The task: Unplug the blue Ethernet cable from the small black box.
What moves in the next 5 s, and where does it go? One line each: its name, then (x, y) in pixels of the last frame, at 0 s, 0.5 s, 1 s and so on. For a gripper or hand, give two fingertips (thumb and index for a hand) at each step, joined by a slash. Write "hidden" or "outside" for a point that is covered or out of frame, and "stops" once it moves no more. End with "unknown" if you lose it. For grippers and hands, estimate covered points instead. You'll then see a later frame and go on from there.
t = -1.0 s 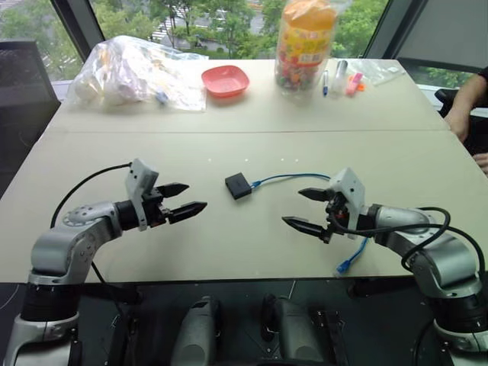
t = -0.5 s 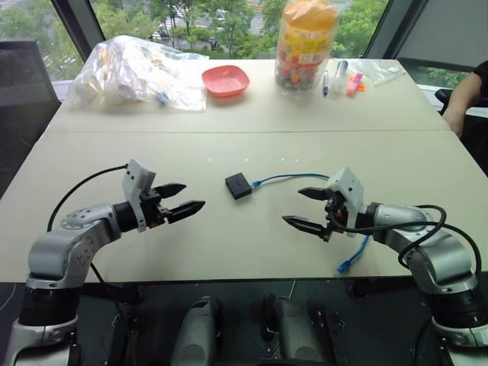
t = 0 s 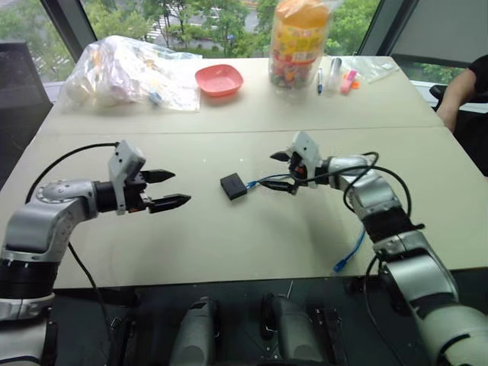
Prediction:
small black box: (233, 186) (226, 181) (231, 140) (235, 128) (235, 127) (229, 120) (236, 126) (242, 132) (248, 130) (247, 127) (241, 127)
blue Ethernet cable: (328, 205) (320, 209) (322, 189) (323, 182) (321, 183) (316, 182) (331, 184) (346, 186) (341, 190) (340, 188) (346, 188)
left gripper: (176, 175)/(191, 197) (174, 187)/(192, 210) (184, 143)/(199, 154) (221, 120)/(232, 128) (230, 120)/(236, 126) (227, 115)/(229, 118) (233, 121)/(236, 124) (239, 127)/(242, 129) (245, 126)/(248, 128) (245, 122)/(248, 124) (239, 122)/(242, 124)
right gripper: (269, 156)/(258, 182) (249, 179)/(245, 187) (253, 144)/(252, 148) (256, 133)/(256, 138) (259, 138)/(256, 144) (272, 142)/(261, 145) (268, 139)/(260, 141) (263, 136)/(259, 137) (254, 136)/(251, 138) (259, 128)/(256, 131) (274, 123)/(271, 126)
human hand on the right: outside (474, 173)/(479, 180) (482, 177)/(485, 181) (480, 174)/(483, 180) (483, 177)/(486, 181) (480, 176)/(484, 182) (482, 177)/(485, 182) (483, 178)/(486, 182) (483, 178)/(486, 182) outside outside

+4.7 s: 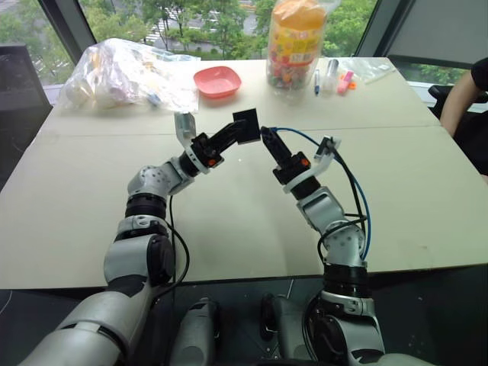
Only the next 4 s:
small black box: (246, 126) (238, 127) (229, 128) (233, 134) (250, 145) (254, 149) (254, 151) (252, 149) (248, 149)
blue Ethernet cable: (341, 188) (349, 189) (358, 190) (366, 192) (368, 200) (365, 212) (364, 214) (362, 215) (363, 227)
left gripper: (244, 120)/(247, 123) (236, 122)/(239, 125) (228, 124)/(231, 127) (232, 130)/(236, 135) (248, 139)/(252, 148) (251, 144)/(255, 153) (251, 145)/(255, 154) (249, 144)/(253, 153) (245, 144)/(250, 153)
right gripper: (264, 127)/(261, 129) (281, 121)/(278, 124) (298, 115)/(295, 118) (309, 122)/(307, 126) (306, 142)/(298, 149) (302, 163)/(286, 176) (303, 157)/(292, 169) (306, 119)/(305, 134) (316, 108)/(303, 122)

